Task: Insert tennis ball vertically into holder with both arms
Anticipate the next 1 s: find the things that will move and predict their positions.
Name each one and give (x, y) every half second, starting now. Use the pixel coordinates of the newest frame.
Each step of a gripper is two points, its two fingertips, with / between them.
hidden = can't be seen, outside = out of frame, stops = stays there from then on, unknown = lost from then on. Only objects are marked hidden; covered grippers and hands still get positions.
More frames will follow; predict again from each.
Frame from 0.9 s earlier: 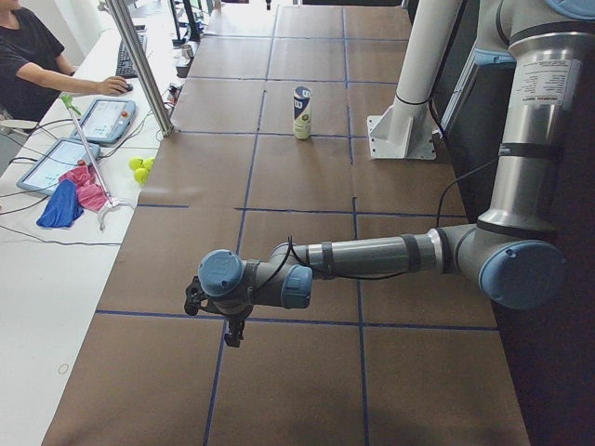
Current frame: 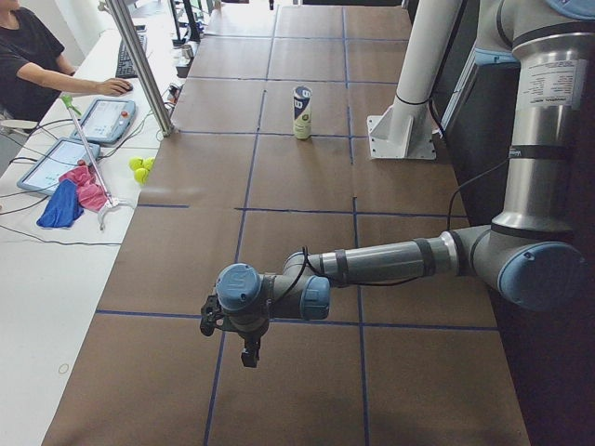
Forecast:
robot's left gripper: (256, 357)/(262, 322) (253, 343)/(259, 309) (258, 321)/(264, 287)

